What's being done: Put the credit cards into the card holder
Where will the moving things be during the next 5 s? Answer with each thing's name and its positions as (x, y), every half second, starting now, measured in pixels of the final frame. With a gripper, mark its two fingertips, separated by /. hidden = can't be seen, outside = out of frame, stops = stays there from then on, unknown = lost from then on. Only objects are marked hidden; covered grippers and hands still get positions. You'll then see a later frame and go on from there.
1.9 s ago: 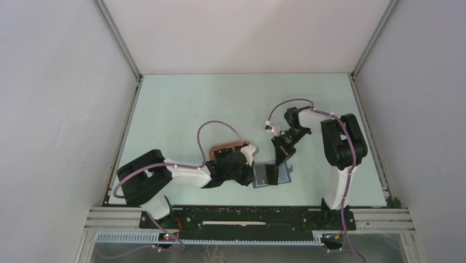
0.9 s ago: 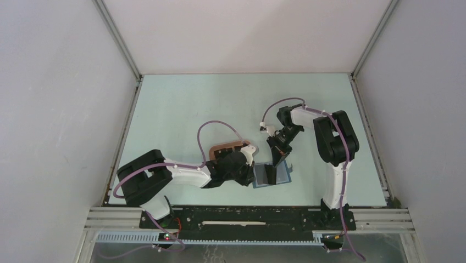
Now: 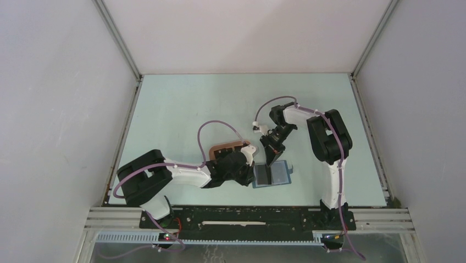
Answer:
robot's left gripper: (255, 178)/(255, 178) (255, 178)/(255, 178) (255, 178)/(255, 178) (255, 178)/(255, 178) (255, 178)/(255, 178) (253, 173)/(257, 175) (242, 160)/(247, 163) (220, 158)/(234, 163) (227, 167)/(240, 171) (233, 176)/(245, 176) (247, 180)/(256, 177)
robot's right gripper: (268, 166)/(268, 166) (265, 167)/(266, 167) (266, 160)/(268, 159) (271, 166)/(271, 166) (268, 170)/(268, 170) (270, 164)/(270, 164) (279, 165)/(279, 164) (283, 170)/(282, 167) (284, 175)/(283, 173) stops

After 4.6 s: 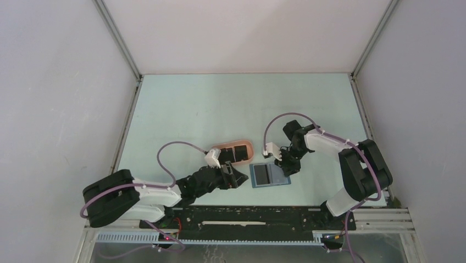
black credit card: (261, 174) (261, 174) (264, 173) hidden (274, 172) (274, 172) (272, 172) (265, 171) stops
blue card holder: (270, 174) (270, 174) (271, 173) (272, 173) (273, 172) (271, 172) (267, 172) (259, 171) (259, 171) (259, 171) (264, 172)
robot's left gripper: (235, 177)/(247, 176) (249, 180)/(258, 176) (255, 178)/(264, 174) (259, 178)/(268, 176) (265, 176)/(271, 175) (264, 178)/(265, 178) (255, 179)/(255, 179) (249, 178)/(249, 178) (250, 178)/(250, 178) (250, 178)/(250, 178) (256, 179)/(264, 180)
robot's right gripper: (285, 176)/(285, 175) (285, 176)/(285, 176) (285, 176)/(285, 176) (285, 176)/(285, 176) (285, 176)/(285, 176) (284, 173)/(284, 172) (283, 166)/(283, 161) (280, 166)/(284, 158) (277, 168)/(282, 164) (280, 166)/(280, 166) (280, 166)/(280, 166)

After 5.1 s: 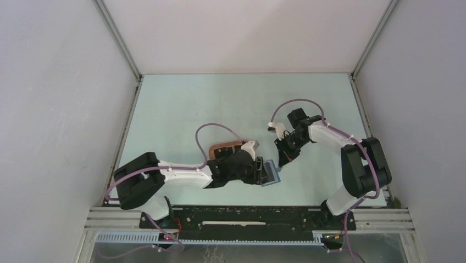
robot's left gripper: (261, 178)/(270, 179) (269, 173)/(278, 174) (265, 171)/(273, 171) (264, 171)/(267, 171) (266, 170)/(267, 170) (266, 170)/(267, 170) (266, 170)/(267, 170) (266, 170)/(267, 170) (266, 168)/(267, 168) (259, 158)/(262, 157) (261, 159)/(265, 160)
robot's right gripper: (280, 165)/(280, 165) (281, 164)/(281, 164) (281, 162)/(281, 162) (280, 162)/(280, 162) (275, 165)/(275, 165) (272, 168)/(274, 166) (274, 166)/(274, 166) (274, 165)/(274, 165) (277, 165)/(277, 162) (279, 182)/(279, 182) (279, 177)/(279, 177)

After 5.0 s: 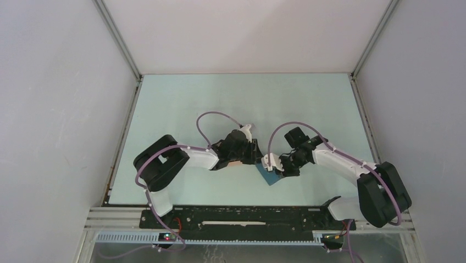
robot's left gripper: (261, 160)/(265, 160) (263, 174)/(266, 174) (258, 167)/(262, 168) (266, 170)/(269, 170) stops
robot's right gripper: (280, 177)/(280, 177) (286, 175)/(285, 173) (279, 173)/(278, 165) (279, 168)/(279, 163) (278, 166)/(279, 163) (278, 165)/(278, 164) (277, 164)/(277, 164) (276, 170)/(276, 170) (277, 174)/(277, 174) stops

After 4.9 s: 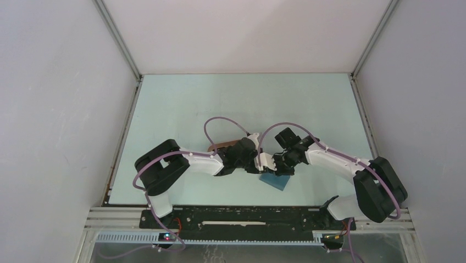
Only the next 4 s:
robot's left gripper: (267, 170)/(268, 170) (267, 170)/(268, 170) (267, 170)/(268, 170) (262, 166)/(268, 166) (242, 146)/(254, 151) (206, 139)/(223, 145) (184, 135)/(202, 136) (176, 131)/(192, 130) (175, 131)/(191, 132)
robot's right gripper: (277, 175)/(277, 175) (277, 176)/(277, 176) (277, 177)/(277, 177) (280, 181)/(278, 172) (289, 162)/(293, 144) (306, 134)/(323, 123) (305, 129)/(322, 119) (306, 124)/(324, 116) (309, 120)/(325, 113)

